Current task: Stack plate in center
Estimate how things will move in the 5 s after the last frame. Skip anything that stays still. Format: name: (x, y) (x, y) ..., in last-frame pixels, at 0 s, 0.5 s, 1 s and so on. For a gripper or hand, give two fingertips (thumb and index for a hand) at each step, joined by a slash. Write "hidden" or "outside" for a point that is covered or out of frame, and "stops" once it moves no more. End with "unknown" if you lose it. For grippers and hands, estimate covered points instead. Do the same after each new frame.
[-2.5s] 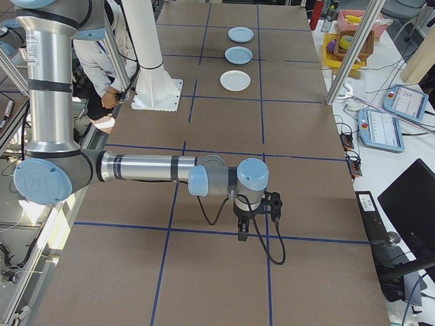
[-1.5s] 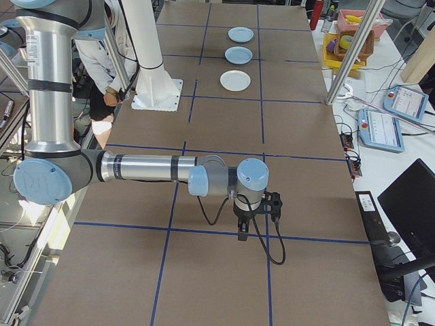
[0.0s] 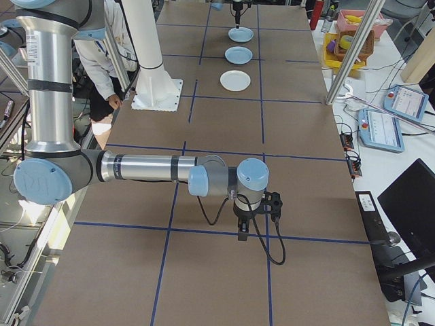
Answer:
light blue plate: (241, 34) (241, 34) (238, 35) (233, 36) (239, 28) (241, 36) (242, 45) (241, 52) stops
left gripper: (237, 29)/(237, 26) (237, 30)/(237, 27) (236, 30)/(236, 27) (235, 29)/(235, 28) (239, 23)/(239, 21) (240, 30)/(240, 28) (240, 39)/(240, 38) (239, 44)/(239, 42) (238, 43)/(238, 41) (240, 41)/(240, 38) (239, 55)/(239, 52)
hand on the left: (122, 103)/(120, 107) (121, 103)/(119, 108) (121, 103)/(119, 108) (122, 103)/(119, 108) (122, 103)/(120, 107) (122, 103)/(120, 107) (122, 103)/(120, 107) (120, 102)/(117, 106) (116, 99)/(112, 105) (117, 101)/(113, 107) (110, 96)/(104, 103)
hand on the right: outside outside outside outside outside outside outside outside (118, 100)/(115, 107) (116, 98)/(113, 106) (109, 91)/(103, 96)

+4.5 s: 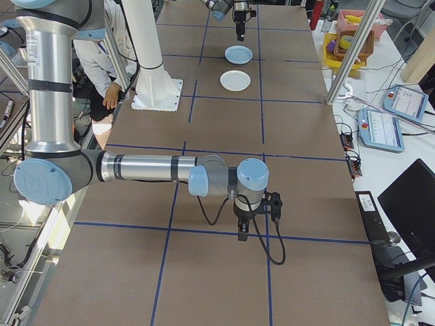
white plate: (235, 81) (235, 81) (235, 81) (235, 81) (235, 81) (234, 80) (235, 76) (238, 63) (235, 54) (236, 48) (238, 47)
left gripper: (241, 41)/(241, 38) (239, 56)/(239, 53) (238, 66)/(238, 64) (237, 69)/(237, 67) (235, 72)/(235, 70) (233, 72)/(233, 71) (232, 69)/(232, 68) (236, 56)/(236, 54) (235, 47)/(235, 45) (235, 40)/(235, 39) (238, 40)/(238, 39)
hand on the left: (117, 101)/(113, 107) (109, 96)/(104, 102) (106, 93)/(100, 99) (111, 94)/(106, 100) (115, 96)/(112, 101) (116, 91)/(115, 96) (117, 88)/(117, 92) stops
hand on the right: (116, 98)/(113, 106) (108, 91)/(103, 96) (105, 87)/(97, 90) (108, 88)/(102, 94) (112, 90)/(107, 97) (110, 88)/(104, 94) (109, 86)/(102, 90) (108, 85)/(101, 89) (108, 84)/(101, 86) (108, 82)/(101, 82) (107, 83)/(100, 82)

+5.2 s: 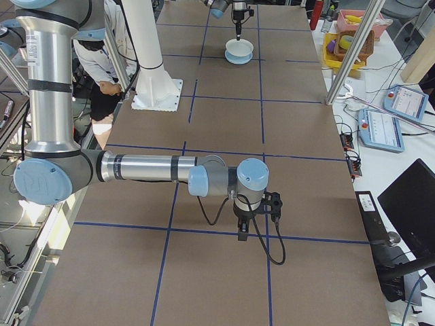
left gripper: (239, 41)/(239, 39) (239, 41)/(239, 39) (239, 41)/(239, 38) (241, 34)/(241, 31) (242, 25)/(242, 23) (243, 19)/(243, 17) outside outside outside outside outside
hand on the left: (117, 87)/(118, 93) (115, 90)/(114, 97) (114, 94)/(111, 100) (113, 97)/(109, 104) (112, 99)/(106, 107) (112, 101)/(105, 108) (113, 100)/(108, 107) (114, 100)/(110, 106) (115, 102)/(112, 108) (115, 103)/(112, 110) (116, 105)/(113, 111)
hand on the right: (107, 84)/(100, 84) (108, 87)/(101, 89) (109, 90)/(102, 95) (107, 93)/(100, 99) (105, 96)/(98, 103) (105, 98)/(97, 105) (108, 98)/(101, 105) (110, 97)/(105, 105) (111, 99)/(107, 107) (112, 101)/(107, 109) (113, 102)/(108, 110)

